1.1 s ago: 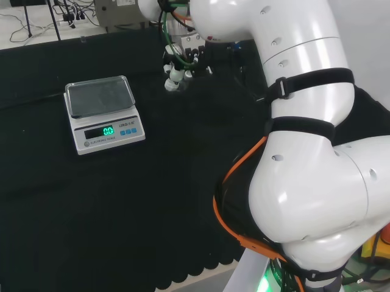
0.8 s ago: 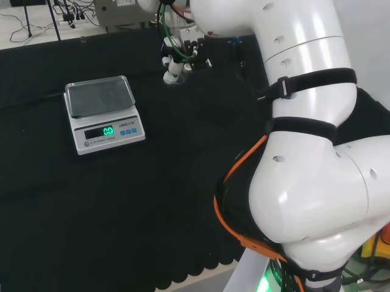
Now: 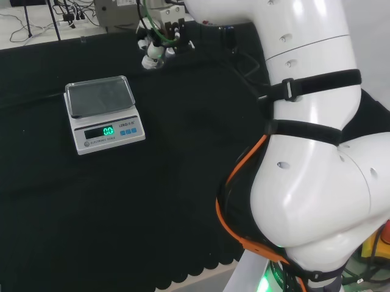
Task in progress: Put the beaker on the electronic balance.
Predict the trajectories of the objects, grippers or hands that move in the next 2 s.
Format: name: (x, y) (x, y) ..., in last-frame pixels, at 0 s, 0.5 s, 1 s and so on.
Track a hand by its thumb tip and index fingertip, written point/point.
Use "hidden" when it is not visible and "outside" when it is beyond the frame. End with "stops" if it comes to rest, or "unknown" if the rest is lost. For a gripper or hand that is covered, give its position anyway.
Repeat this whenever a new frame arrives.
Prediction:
clear glass beaker: (154, 55) (133, 63) (118, 76) (104, 89) (98, 93)
white robot hand: (148, 64)/(144, 46) (128, 72)/(121, 54) (113, 85)/(103, 68) (100, 98)/(88, 82) (90, 99)/(66, 74)

